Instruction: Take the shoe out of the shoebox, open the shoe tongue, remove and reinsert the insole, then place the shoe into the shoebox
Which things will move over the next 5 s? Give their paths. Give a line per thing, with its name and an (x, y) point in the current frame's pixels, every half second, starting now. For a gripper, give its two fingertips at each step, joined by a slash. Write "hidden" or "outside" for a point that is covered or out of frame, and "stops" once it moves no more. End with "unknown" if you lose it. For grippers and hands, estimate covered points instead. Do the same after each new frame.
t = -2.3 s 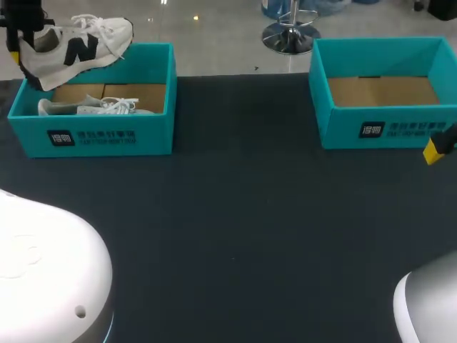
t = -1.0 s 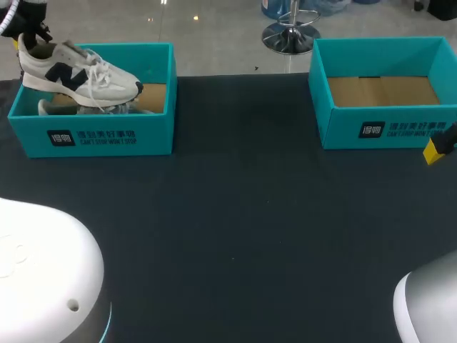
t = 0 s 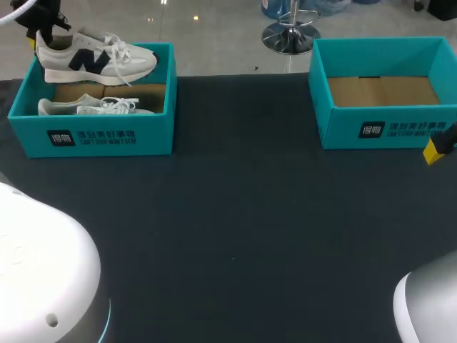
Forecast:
white sneaker with black logo: (96, 61) (99, 71) (100, 79) (101, 86) (101, 92) stops
robot's left gripper: (39, 50)/(35, 48) (45, 59)/(41, 58) (50, 76)/(46, 75) (59, 79)/(45, 72) (61, 69)/(30, 56) (44, 90)/(10, 82) (44, 97)/(11, 88) (54, 103)/(20, 98) (60, 108)/(26, 107) (65, 114)/(33, 113) (63, 116)/(36, 115)

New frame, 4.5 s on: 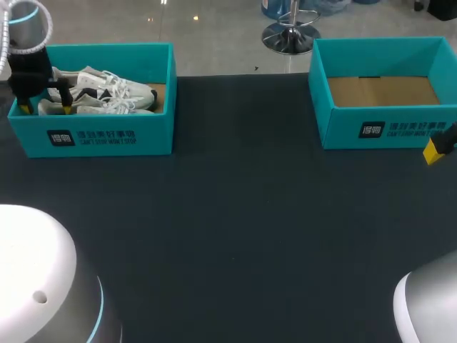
white sneaker with black logo: (97, 119) (97, 119) (93, 110) (83, 90) (60, 47) (70, 40) (135, 77) (191, 121) (221, 153) (243, 181) (250, 198)
robot's left gripper: (65, 114)/(33, 113) (63, 116)/(36, 115) (47, 115)/(42, 114) (21, 83)/(16, 82) outside outside (67, 64)/(63, 63) (142, 132)/(137, 132) (151, 138)/(146, 137) (176, 169)/(172, 168) (188, 185)/(183, 185)

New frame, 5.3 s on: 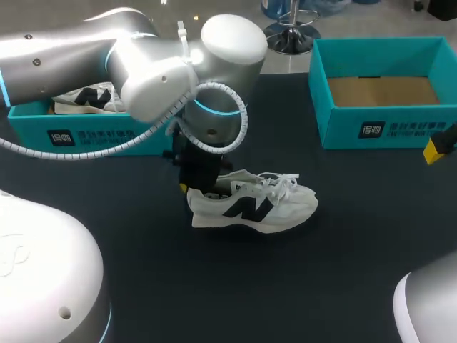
white sneaker with black logo: (251, 203) (248, 212) stops
robot's left gripper: (190, 190)/(186, 189) (196, 198)/(181, 195) (182, 192)/(142, 192) (161, 186)/(122, 196) (144, 177)/(108, 197) (129, 177)/(105, 209) (122, 174)/(111, 211) (114, 181)/(107, 219) (119, 185)/(115, 222) (142, 192)/(138, 227) (165, 196)/(161, 230)

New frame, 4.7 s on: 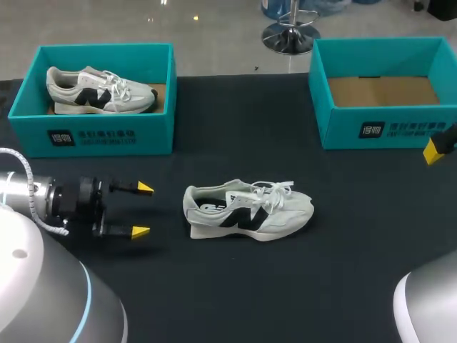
robot's left gripper: (151, 195)/(148, 229) (170, 196)/(169, 229) (185, 200)/(184, 232) (192, 200)/(192, 231) (197, 201)/(196, 228) stops
robot's right gripper: (428, 161)/outside (428, 161)/outside (428, 161)/outside (428, 161)/outside (428, 161)/outside (428, 161)/outside (386, 170)/(431, 170) (304, 170)/(349, 172) (293, 169)/(337, 171) (263, 173)/(305, 167) (223, 185)/(263, 175)

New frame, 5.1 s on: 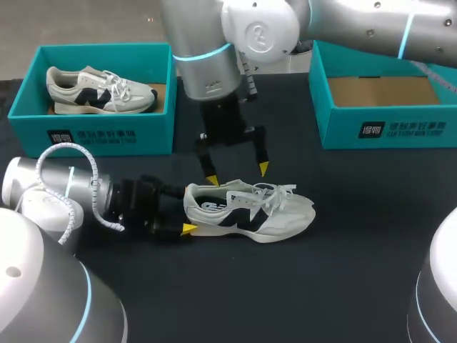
robot's right gripper: (220, 186)/(259, 175) (221, 188)/(259, 177) (216, 202)/(252, 195) (220, 200)/(255, 194) (222, 204)/(256, 196) (241, 201)/(256, 199) (267, 189)/(268, 189) (255, 190)/(268, 189) (269, 192)/(269, 192) (290, 193)/(291, 193) (299, 197)/(300, 197)

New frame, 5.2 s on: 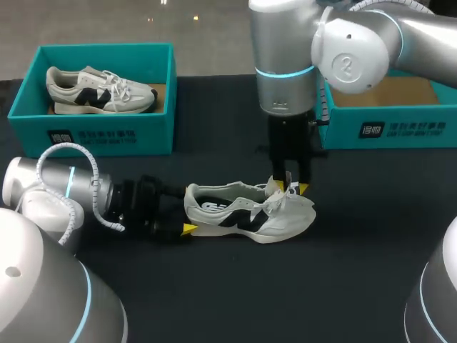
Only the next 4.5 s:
robot's right gripper: (287, 192)/(299, 194) (247, 170)/(288, 163) (235, 176)/(268, 152) (230, 178)/(246, 144) (219, 185)/(220, 148) (228, 185)/(219, 159) (223, 177)/(223, 176) (225, 189)/(225, 189) (229, 193)/(229, 193) (231, 194)/(231, 194)

